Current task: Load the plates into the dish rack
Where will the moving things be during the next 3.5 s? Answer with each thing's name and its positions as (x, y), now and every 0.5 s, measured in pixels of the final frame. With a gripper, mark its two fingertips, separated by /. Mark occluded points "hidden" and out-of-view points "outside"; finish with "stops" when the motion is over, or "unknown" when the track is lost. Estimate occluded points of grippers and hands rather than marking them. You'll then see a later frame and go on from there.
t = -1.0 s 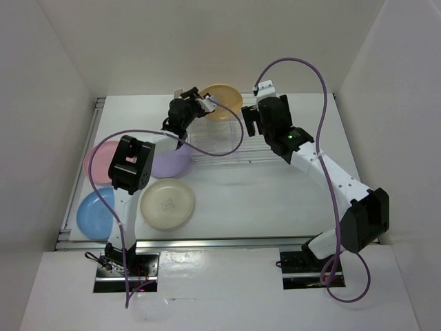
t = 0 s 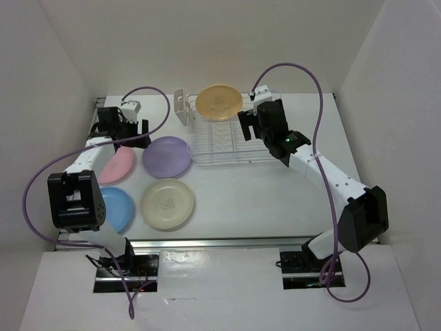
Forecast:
purple plate: (167, 157) (167, 157) (167, 153) (162, 142) (160, 117) (214, 79) (216, 88) (220, 94)
robot's left gripper: (133, 138)/(151, 141) (146, 146)/(159, 147) (153, 145)/(153, 145) (133, 132)/(133, 132) (130, 100)/(130, 100) (197, 65)/(197, 65) (200, 76)/(200, 76) (207, 79)/(207, 79)

